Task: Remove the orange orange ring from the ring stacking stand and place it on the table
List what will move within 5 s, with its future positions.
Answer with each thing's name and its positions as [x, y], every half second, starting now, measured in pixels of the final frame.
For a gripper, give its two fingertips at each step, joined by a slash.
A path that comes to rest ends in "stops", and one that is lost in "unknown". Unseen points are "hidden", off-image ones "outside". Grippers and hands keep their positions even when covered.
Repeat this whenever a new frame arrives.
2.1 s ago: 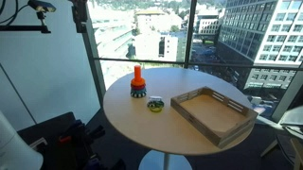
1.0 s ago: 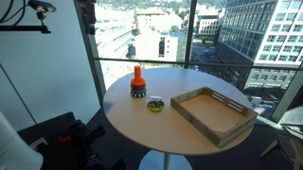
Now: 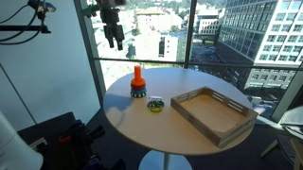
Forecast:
gripper: [120, 50]/[113, 48] [128, 62]/[119, 59] [128, 65]/[119, 61] [129, 69]/[120, 65] [133, 76]/[124, 71] [135, 79]/[127, 74] [138, 83]/[130, 78] [138, 85]/[131, 80] [140, 84]/[132, 79] [141, 86]/[134, 81] [141, 85]/[136, 81]

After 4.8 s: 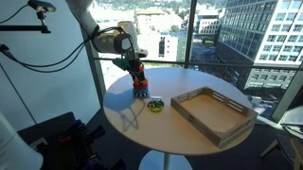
orange ring: [141, 82] [141, 80] [140, 76] [138, 71] [138, 66] [139, 63] [139, 62] [139, 62] [139, 61] stops
ring stacking stand with orange post: [141, 84] [141, 84] [140, 84] [140, 84] [139, 81] [139, 78] [140, 77] [140, 77] [139, 76] [139, 76] [139, 79]
gripper: [141, 85]/[135, 81] [141, 84]/[136, 80] [140, 80]/[135, 76] [138, 75]/[134, 71] [138, 70]/[133, 66] [138, 66]/[134, 62] [139, 66]/[135, 62] [139, 66]/[135, 62] [139, 65]/[134, 61] stops

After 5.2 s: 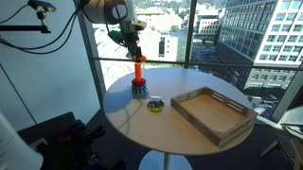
orange ring: [139, 59] [142, 62] [147, 70] [150, 87] [152, 94] [152, 97] stops
gripper: [139, 63]/[134, 59] [140, 64]/[136, 60] [146, 72]/[143, 67] [147, 91]/[144, 86] [151, 98]/[148, 91] [151, 99]/[148, 91] [146, 96]/[141, 89] [140, 85]/[135, 79] [135, 71]/[129, 66] [130, 57]/[124, 53] [129, 48]/[123, 46]

